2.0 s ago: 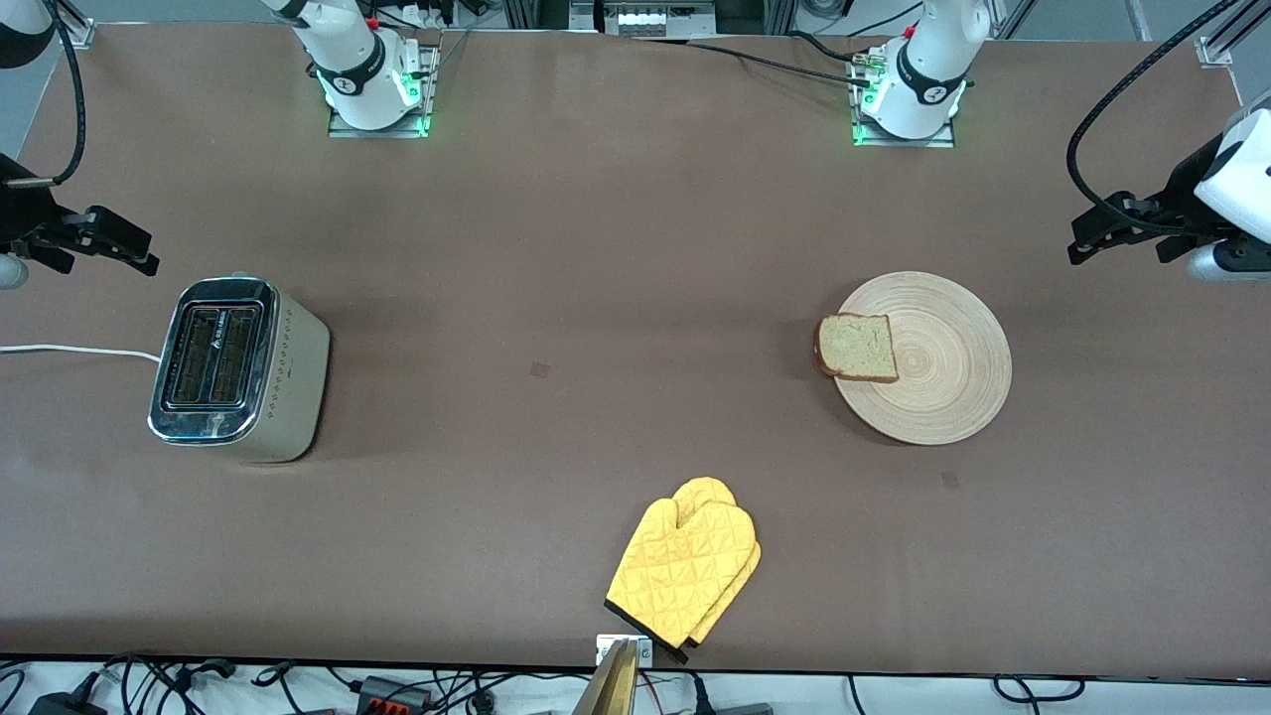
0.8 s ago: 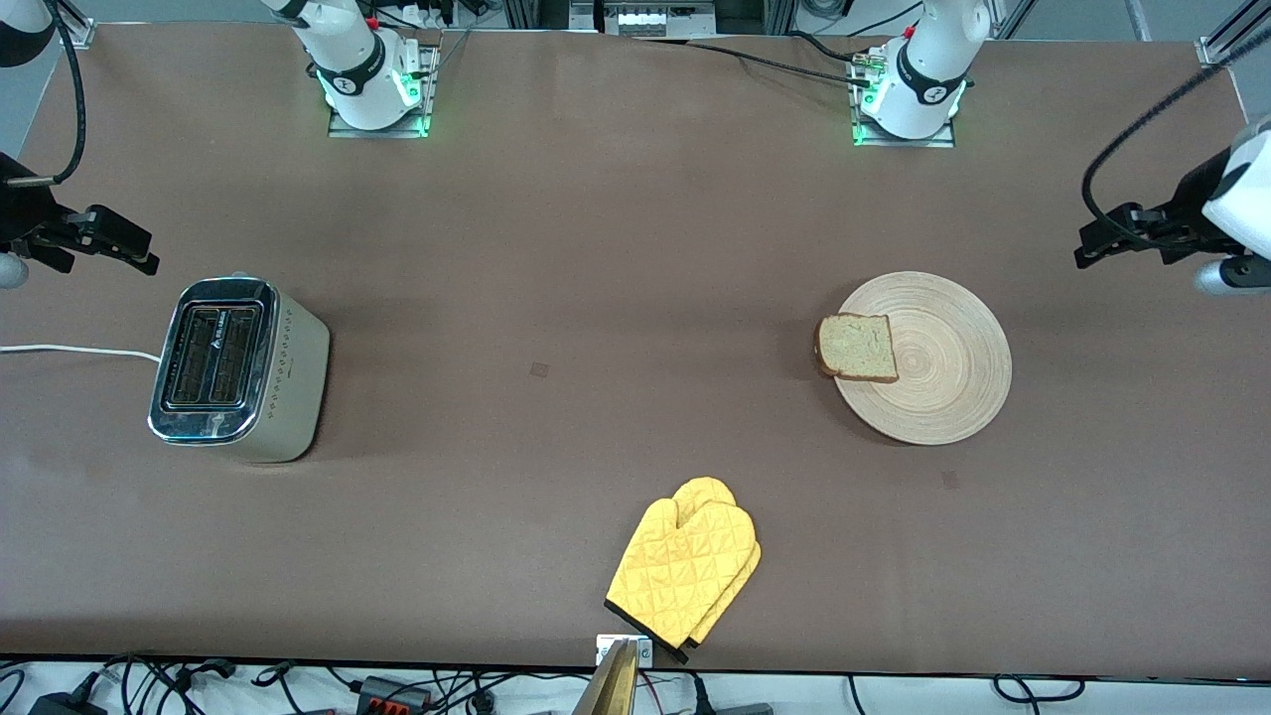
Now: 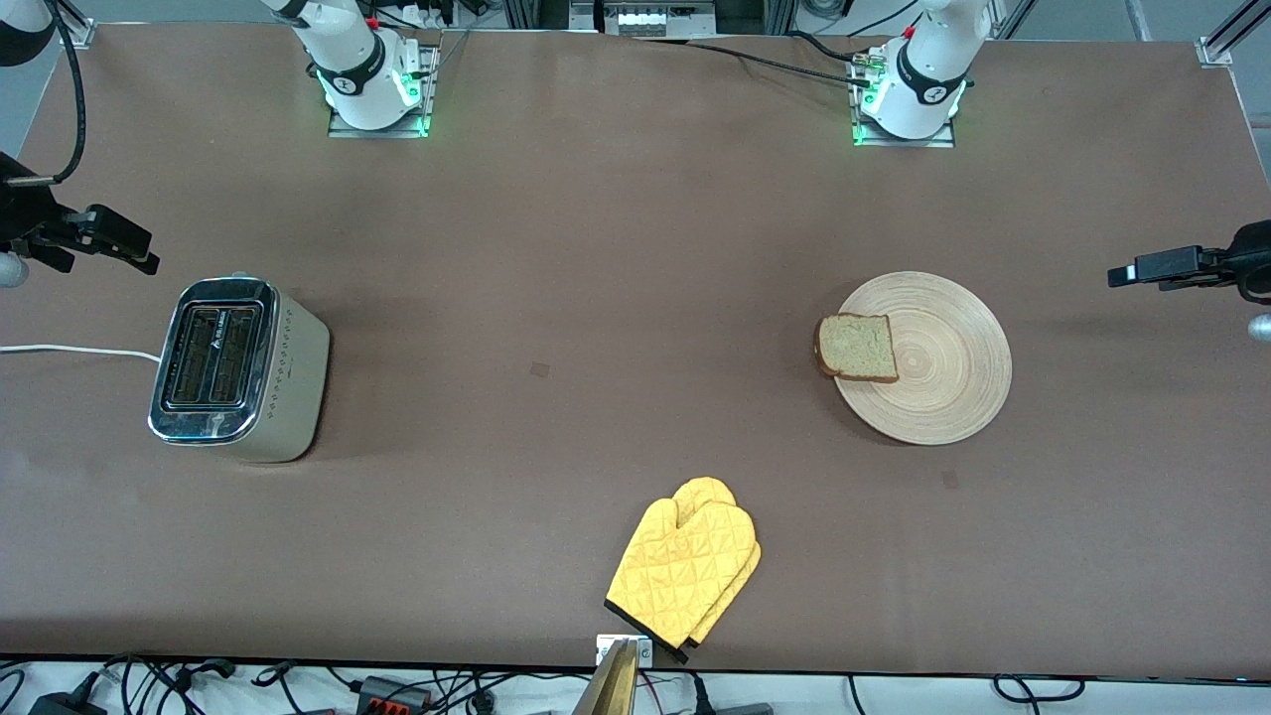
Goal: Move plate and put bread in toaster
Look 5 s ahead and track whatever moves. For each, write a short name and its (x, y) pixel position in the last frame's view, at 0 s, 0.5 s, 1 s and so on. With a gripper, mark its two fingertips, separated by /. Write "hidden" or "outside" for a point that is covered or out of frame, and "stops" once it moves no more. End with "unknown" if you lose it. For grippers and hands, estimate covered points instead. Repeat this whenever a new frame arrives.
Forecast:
round wooden plate: (921, 357) (921, 357) (921, 357) (921, 357) (921, 357) (913, 357) (890, 355) (868, 353) (833, 355) (753, 365) (670, 379)
slice of bread: (858, 348) (858, 348) (858, 348) (858, 348) (858, 348) (850, 346) (827, 340) (804, 334) (767, 333) (690, 340) (603, 361)
robot's left gripper: (1110, 279)/(1157, 283) (1068, 288)/(1109, 289) (1016, 310)/(1049, 316) (999, 317)/(1027, 323) (986, 324)/(1008, 328) (975, 329)/(989, 331) (974, 330)/(979, 331) (957, 326)/(958, 327) (909, 331)/(910, 332) (834, 340)/(835, 341) (747, 349)/(748, 349)
robot's right gripper: (73, 266)/(151, 268) (74, 265)/(151, 267) (74, 265)/(151, 267) (75, 264)/(152, 266) (75, 264)/(152, 266) (74, 264)/(152, 266) (74, 264)/(152, 266) (75, 263)/(152, 265) (76, 263)/(153, 265) (77, 264)/(154, 266) (121, 279)/(194, 279)

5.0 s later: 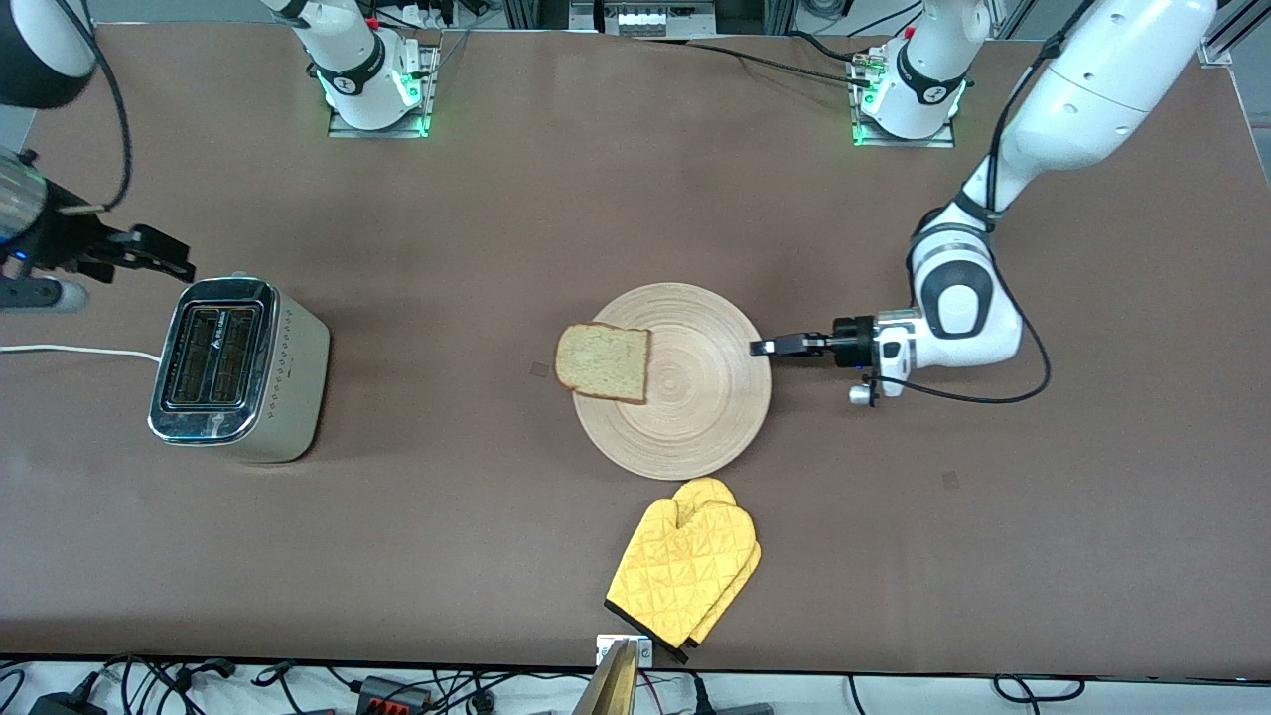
round wooden plate: (671, 379) (641, 372) (612, 366) (594, 363) stops
slice of bread: (604, 362) (575, 355) (547, 348) (531, 345) (534, 348) (538, 346) (540, 346) (540, 346) (541, 346) stops
robot's left gripper: (750, 349)/(751, 350) (694, 341)/(696, 341) (669, 333)/(671, 334) (668, 332)/(670, 332) (666, 333)/(671, 335) (691, 352)/(698, 355) (753, 359)/(760, 363) (892, 356)/(903, 363) (1009, 339)/(1039, 353) (1070, 269)/(1127, 279) (1040, 266)/(1100, 270)
robot's right gripper: (118, 277)/(191, 277) (194, 314)/(263, 308) (265, 341)/(330, 331) (350, 347)/(409, 342) (386, 344)/(439, 342) (424, 341)/(471, 344) (454, 334)/(496, 342) (471, 329)/(510, 339) (486, 327)/(519, 338) (501, 330)/(517, 336) (506, 337)/(511, 339)

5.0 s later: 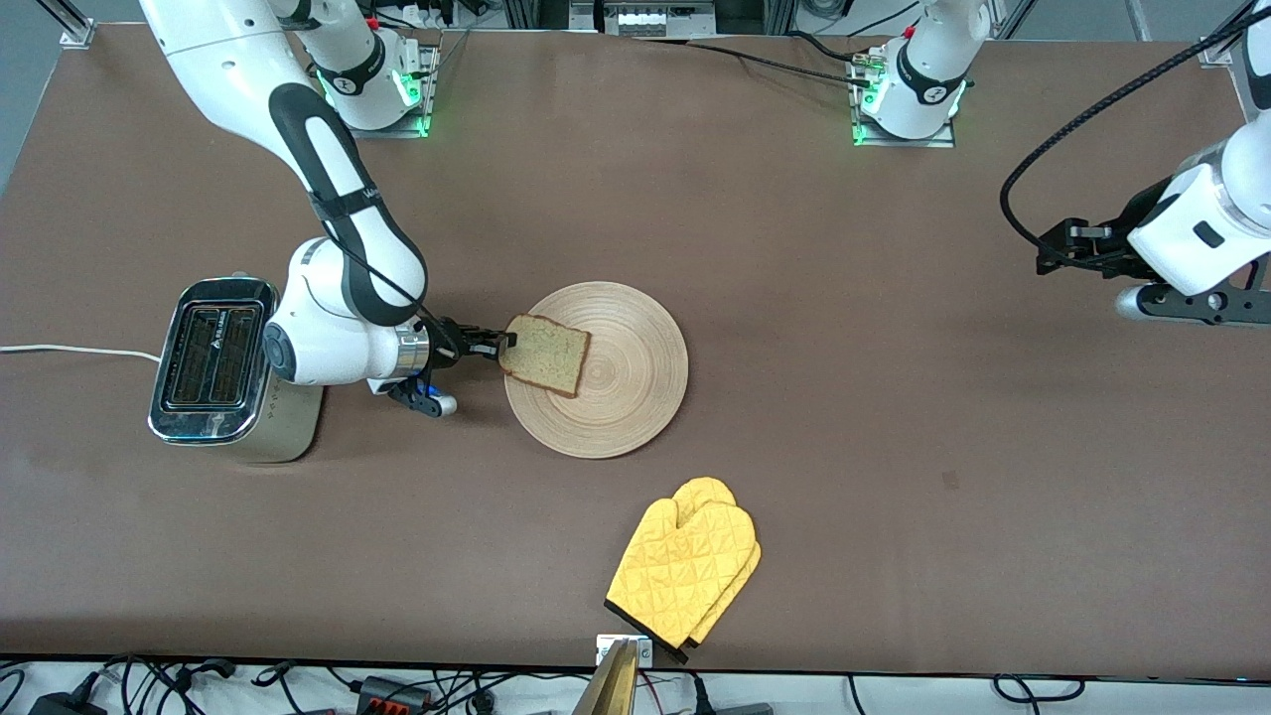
slice of bread: (546, 355) (470, 357) (327, 350) (201, 330) (192, 338) (196, 345) (208, 348) (212, 349) stops
robot's left gripper: (1041, 266)/(1101, 270) (1024, 261)/(1104, 267) (1042, 269)/(1123, 269) (1038, 245)/(1118, 243) (1040, 244)/(1120, 241) (1027, 238)/(1102, 236) stops
robot's right gripper: (506, 336)/(512, 338) (433, 336)/(438, 336) (289, 329)/(295, 329) (149, 304)/(157, 304) (135, 313)/(143, 314) (153, 323)/(160, 323) (169, 324)/(176, 324) (173, 325)/(180, 325) (185, 335)/(192, 335) (200, 340)/(209, 340) (163, 341)/(221, 345)

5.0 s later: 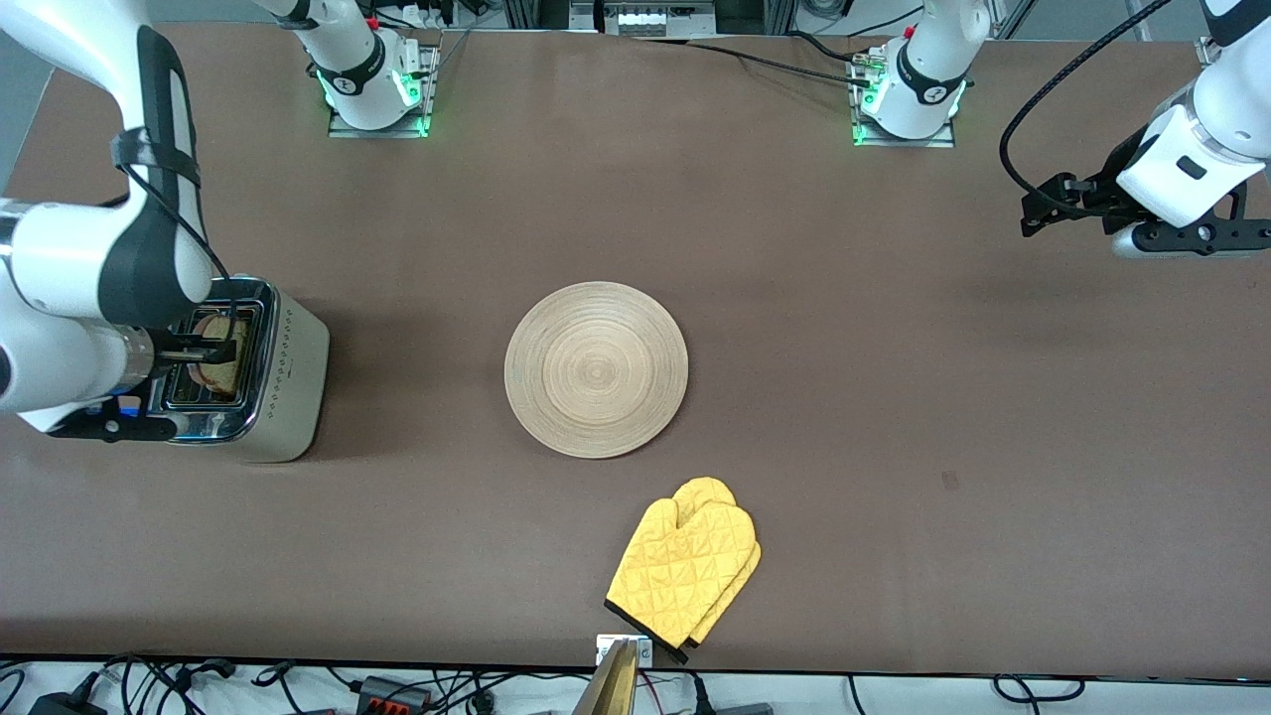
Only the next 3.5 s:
robot's right gripper: (165, 341)/(222, 345) (90, 339)/(170, 347) (84, 339)/(163, 347) (66, 352)/(140, 361) (57, 329)/(131, 337) (63, 277)/(139, 284) (77, 261)/(151, 268) (78, 258)/(153, 265)

